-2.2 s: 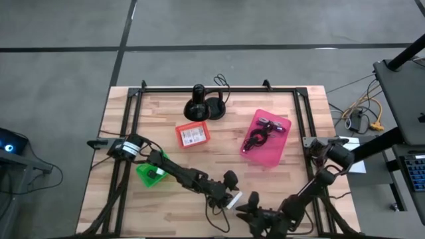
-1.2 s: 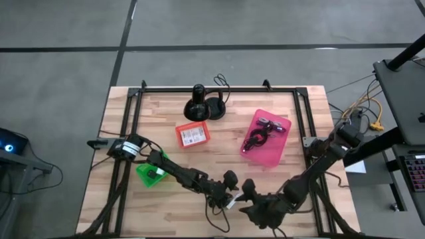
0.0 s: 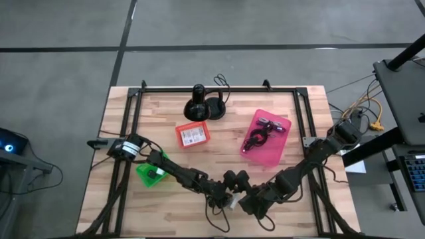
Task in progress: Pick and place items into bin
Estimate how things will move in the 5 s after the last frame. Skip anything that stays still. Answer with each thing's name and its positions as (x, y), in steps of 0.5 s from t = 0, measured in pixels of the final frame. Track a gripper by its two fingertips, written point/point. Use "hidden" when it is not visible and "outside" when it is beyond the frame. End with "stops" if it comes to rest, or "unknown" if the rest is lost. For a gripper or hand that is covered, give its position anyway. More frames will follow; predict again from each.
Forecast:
white labeled box: (234, 201) (234, 201) (234, 202) (237, 203) (245, 204) (246, 193) (246, 183) (246, 180) (246, 179) (245, 179) (242, 175)
robot's left gripper: (239, 189)/(233, 195) (239, 189)/(233, 195) (239, 189)/(233, 195) (239, 187)/(233, 193) (236, 182)/(232, 190) (236, 176)/(233, 185) (239, 176)/(238, 185) (239, 179)/(238, 188) (240, 178)/(239, 184) (240, 175)/(240, 180) (240, 177)/(240, 178)
robot's right gripper: (238, 201)/(233, 193) (238, 200)/(233, 192) (240, 201)/(235, 195) (242, 203)/(241, 201) (252, 204)/(252, 202) (254, 196)/(253, 195) (252, 186)/(252, 184) (252, 183)/(253, 181) stops

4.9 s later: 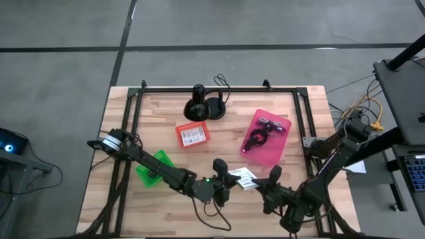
white labeled box: (245, 179) (229, 162) (213, 146) (200, 133) (195, 132) (193, 134) stops
robot's left gripper: (240, 177)/(240, 178) (235, 170)/(235, 171) (217, 147)/(217, 148) (199, 133)/(199, 134) (194, 132)/(194, 133) (191, 130)/(192, 133) (192, 128)/(195, 136) (198, 134)/(200, 142) (210, 153)/(209, 156) (179, 145)/(179, 145) (166, 143)/(166, 143)
robot's right gripper: (251, 182)/(252, 181) (252, 183)/(254, 176) (257, 176)/(259, 169) (257, 176)/(259, 169) (256, 176)/(259, 170) (256, 176)/(259, 170) (256, 176)/(259, 170) (256, 177)/(258, 171) (258, 181)/(260, 175) (259, 173)/(261, 168) (260, 169)/(262, 165)

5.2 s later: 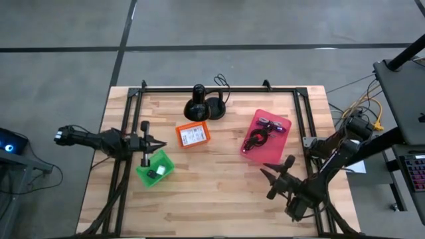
robot's right gripper: (260, 168)/(262, 164) (260, 194)/(259, 192) (252, 178)/(252, 176) (261, 141)/(261, 139) (270, 142)/(270, 140) stops

